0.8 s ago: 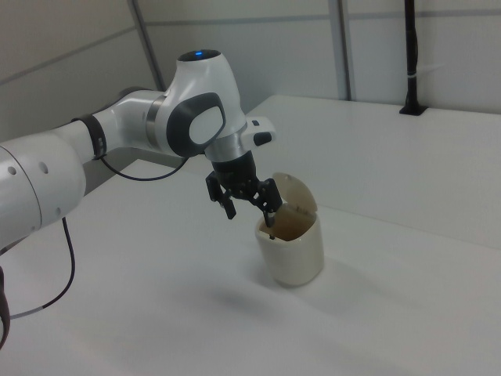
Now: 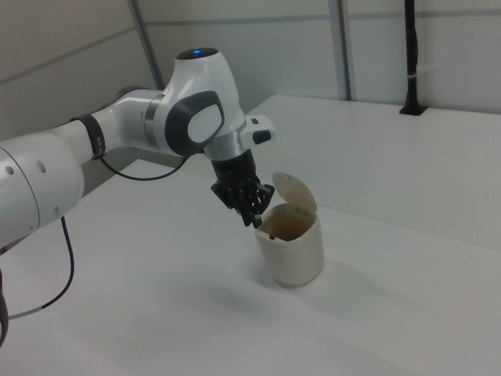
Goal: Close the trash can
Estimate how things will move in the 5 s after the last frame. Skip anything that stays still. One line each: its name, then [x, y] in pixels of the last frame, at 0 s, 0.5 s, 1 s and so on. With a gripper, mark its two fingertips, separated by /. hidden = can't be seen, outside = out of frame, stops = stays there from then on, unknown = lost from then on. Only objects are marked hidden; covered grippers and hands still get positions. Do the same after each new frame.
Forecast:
cream trash can lid: [295, 193] [295, 193] [295, 193] [294, 195] [292, 198] [290, 203] [289, 210] [288, 217] [287, 222] stops
gripper: [260, 226]/[250, 224] [259, 213]/[258, 213] [283, 161]/[283, 161] [292, 167]/[292, 167] [292, 170]/[292, 170] [286, 202]/[286, 202] [273, 234]/[273, 234] [274, 233]/[274, 233] [272, 222]/[271, 222] [265, 235]/[253, 232] [270, 237]/[239, 231]

